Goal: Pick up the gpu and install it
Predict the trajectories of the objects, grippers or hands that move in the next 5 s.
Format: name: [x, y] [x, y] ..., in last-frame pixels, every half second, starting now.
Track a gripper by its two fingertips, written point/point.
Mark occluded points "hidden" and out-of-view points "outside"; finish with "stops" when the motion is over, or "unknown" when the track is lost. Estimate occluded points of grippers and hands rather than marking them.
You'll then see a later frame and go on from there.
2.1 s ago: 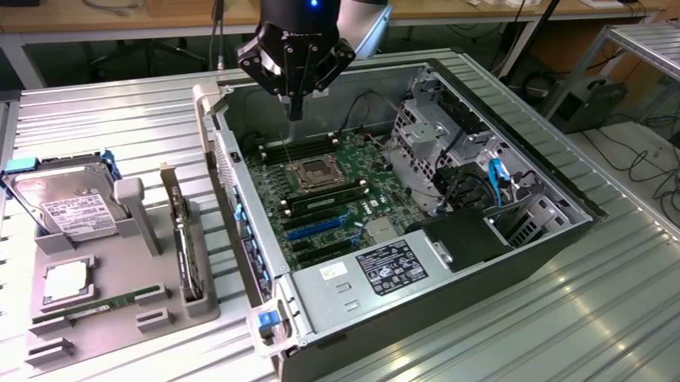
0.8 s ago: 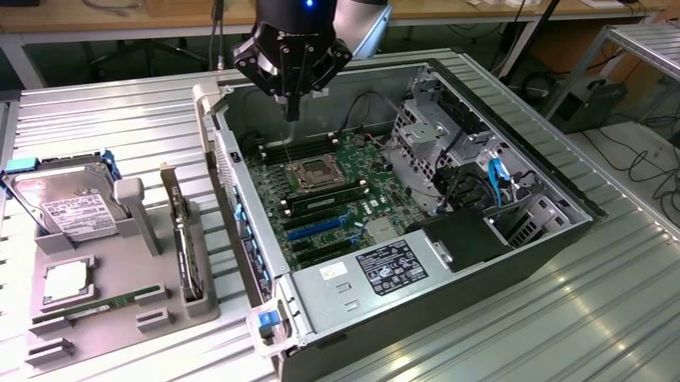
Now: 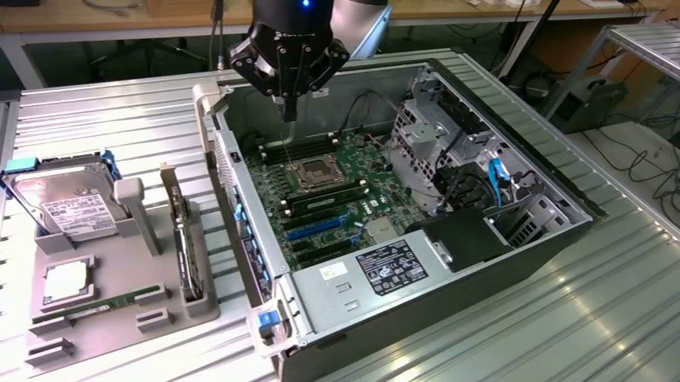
black two-finger gripper: [287, 121]/[293, 120] [285, 121]/[292, 121] [283, 121]/[290, 121] [280, 122]/[287, 121] [280, 122]/[286, 122] [278, 122]/[284, 122] [276, 123]/[283, 122] [274, 123]/[280, 123] [271, 123]/[278, 123] stops

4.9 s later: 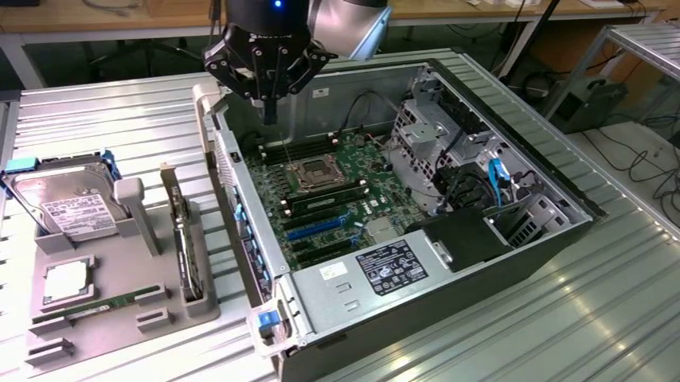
black two-finger gripper: [267, 124]/[273, 124] [265, 125]/[272, 124] [261, 126]/[267, 125] [255, 126]/[261, 125] [252, 127]/[259, 126] [250, 127]/[257, 126] [248, 128]/[256, 127] stops

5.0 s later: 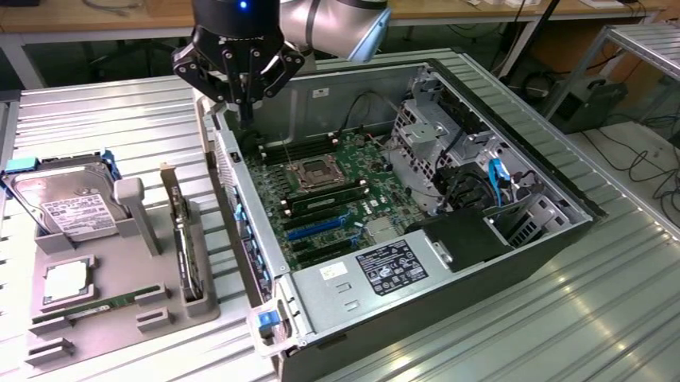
black two-finger gripper: [243, 128]/[251, 127] [241, 129]/[249, 128] [239, 129]/[246, 128] [237, 129]/[245, 128] [236, 129]/[243, 129] [235, 129]/[243, 129] [234, 131]/[241, 129] stops

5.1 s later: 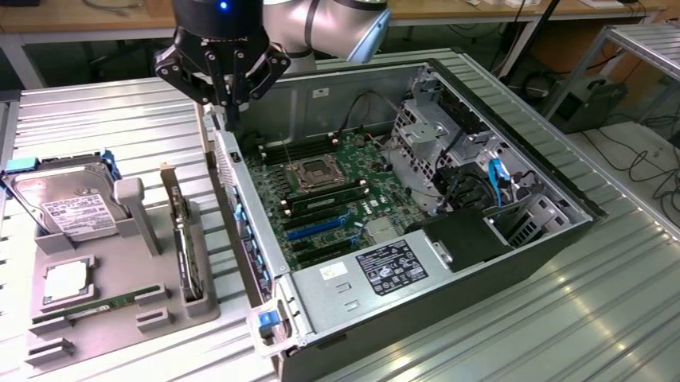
black two-finger gripper: [228, 132]/[236, 131] [225, 132]/[233, 131] [223, 132]/[230, 132] [222, 132]/[229, 132] [221, 133]/[228, 132] [220, 133]/[227, 132] [219, 133]/[226, 132] [218, 133]/[225, 133] stops

